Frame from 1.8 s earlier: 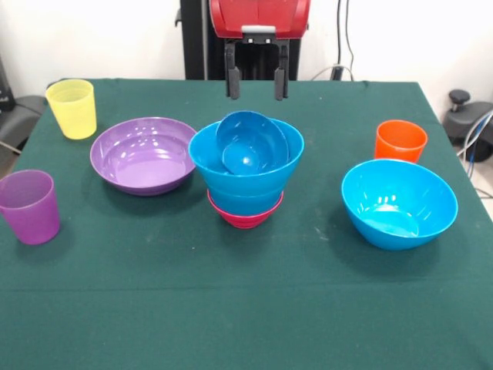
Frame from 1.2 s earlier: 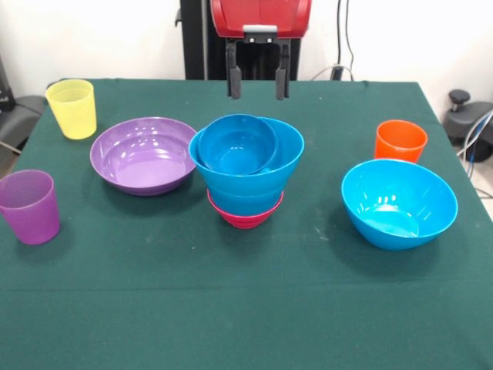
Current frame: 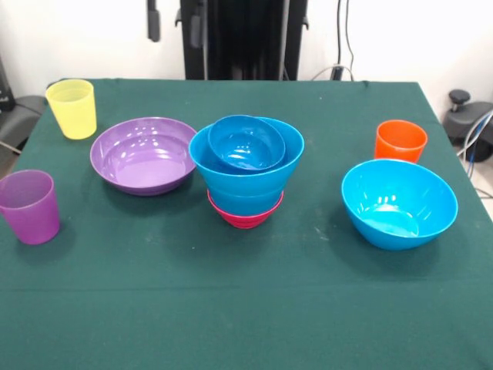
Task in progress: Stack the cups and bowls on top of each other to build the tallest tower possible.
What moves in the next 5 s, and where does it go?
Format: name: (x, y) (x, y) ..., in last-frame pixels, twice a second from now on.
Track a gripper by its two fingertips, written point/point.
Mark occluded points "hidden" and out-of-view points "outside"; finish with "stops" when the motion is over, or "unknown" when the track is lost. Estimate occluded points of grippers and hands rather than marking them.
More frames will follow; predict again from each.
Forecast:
robot gripper: (155, 41)/(196, 48) (133, 47)/(173, 53) (128, 60)/(167, 66) (125, 72)/(162, 77) (126, 89)/(162, 92) (127, 101)/(161, 103) (122, 105)/(155, 107) (119, 111)/(152, 114) (119, 119)/(152, 122) (110, 117)/(143, 120) (91, 113)/(124, 116)

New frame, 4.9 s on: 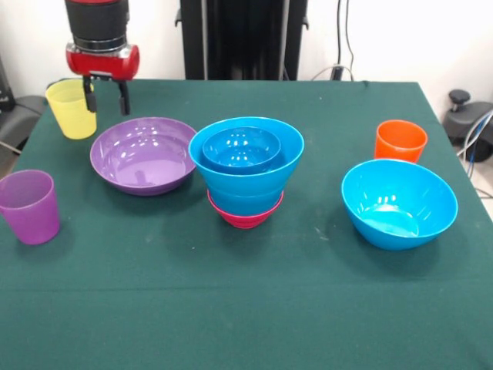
shallow purple bowl: (146, 156) (146, 156) (140, 150) (139, 151) (147, 161) (155, 170) stops
robot gripper: (92, 112)/(125, 115) (87, 116)/(119, 119) (95, 133)/(126, 136) (96, 135)/(127, 138) (82, 118)/(115, 123) (67, 100)/(102, 104) (82, 105)/(117, 109) (111, 117)/(145, 118) (132, 126)/(166, 126) (138, 127)/(170, 127) (138, 127)/(170, 127)

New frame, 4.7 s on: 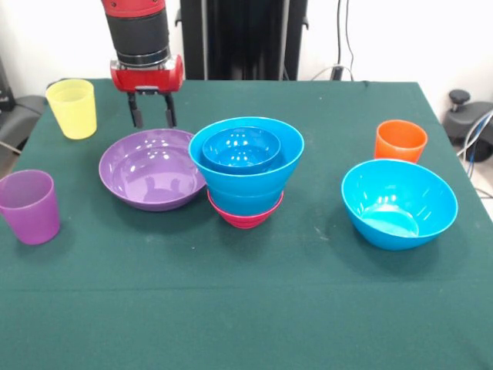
robot gripper: (139, 127)/(171, 127) (137, 127)/(170, 127) (135, 126)/(167, 126) (133, 127)/(165, 127) (127, 131)/(160, 132) (119, 135)/(153, 136) (113, 137)/(146, 139) (112, 139)/(145, 141) (114, 143)/(147, 144) stops

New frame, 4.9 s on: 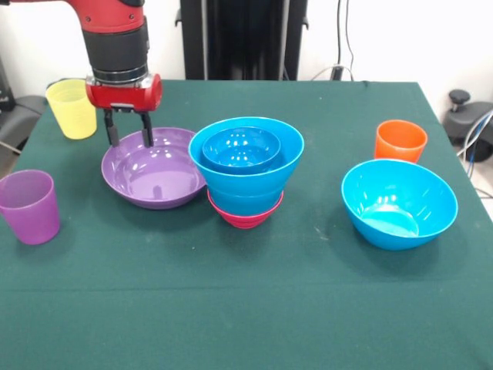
robot gripper: (115, 146)/(148, 147) (106, 142)/(139, 144) (100, 140)/(134, 143) (106, 143)/(139, 145) (107, 145)/(141, 148) (102, 145)/(136, 147) (101, 148)/(134, 150) (109, 158)/(142, 160) (115, 162)/(147, 164) (115, 162)/(147, 164) (118, 161)/(141, 163)

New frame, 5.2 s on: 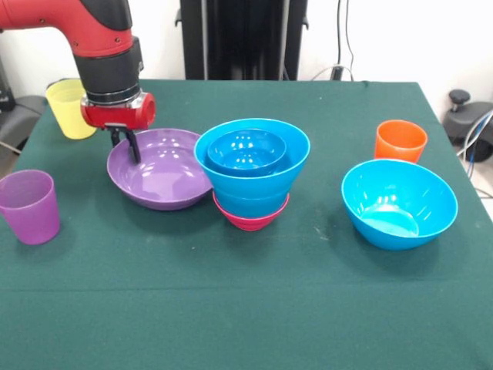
shallow purple bowl: (163, 169) (151, 169) (117, 160) (97, 154) (105, 148) (129, 125) (137, 100) (140, 74) (157, 43) (181, 37) (225, 45)
robot gripper: (121, 161)/(136, 163) (102, 159)/(117, 160) (67, 147)/(81, 149) (45, 139)/(58, 141) (50, 134)/(63, 135) (74, 113)/(86, 113) (81, 88)/(94, 87) (84, 61)/(96, 60) (98, 27)/(110, 25) (122, 17)/(135, 15) (167, 29)/(179, 27)

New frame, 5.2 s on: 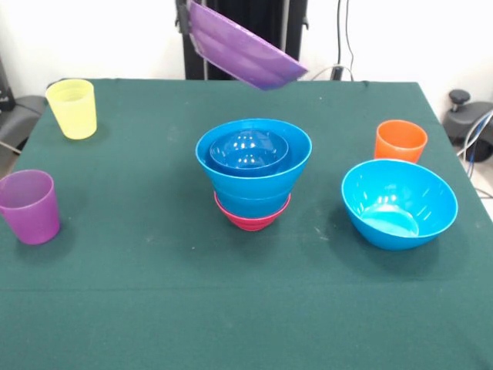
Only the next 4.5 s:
shallow purple bowl: (243, 48) (262, 55) (260, 55) (265, 68) (270, 83) (271, 91) (270, 92) (270, 97) (272, 106) (271, 107)
robot gripper: (185, 33)/(197, 32) (205, 43)/(217, 42) (203, 43)/(215, 42) (207, 56)/(220, 55) (211, 73)/(224, 72) (212, 82)/(225, 80) (211, 83)/(224, 81) (212, 88)/(224, 87) (212, 97)/(225, 95) (212, 99)/(224, 97)

